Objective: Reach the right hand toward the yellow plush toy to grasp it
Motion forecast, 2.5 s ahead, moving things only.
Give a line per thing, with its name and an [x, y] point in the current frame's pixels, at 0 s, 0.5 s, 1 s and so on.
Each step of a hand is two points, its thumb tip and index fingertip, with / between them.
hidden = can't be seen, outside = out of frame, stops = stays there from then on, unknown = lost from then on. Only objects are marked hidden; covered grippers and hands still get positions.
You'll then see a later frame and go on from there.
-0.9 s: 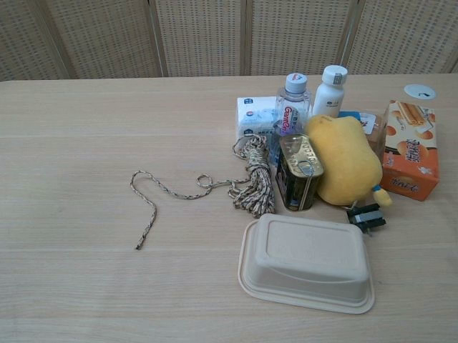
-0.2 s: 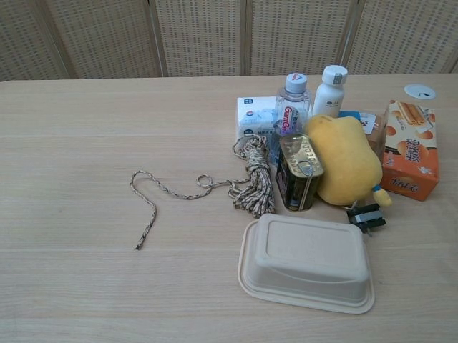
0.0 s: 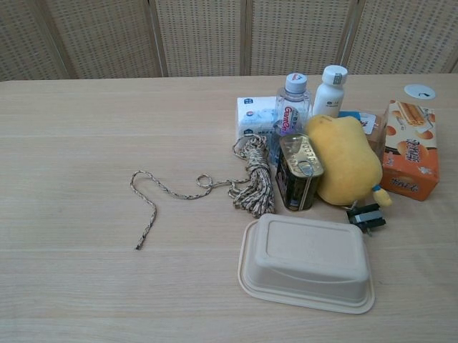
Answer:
yellow plush toy: [345, 159] [345, 159] [345, 160] [343, 156] [345, 150] [356, 138]
right robot hand: outside [401, 168]/[381, 103] [367, 179]/[351, 119] [347, 182]/[331, 118] [345, 172]/[330, 115] [359, 152]/[347, 104]

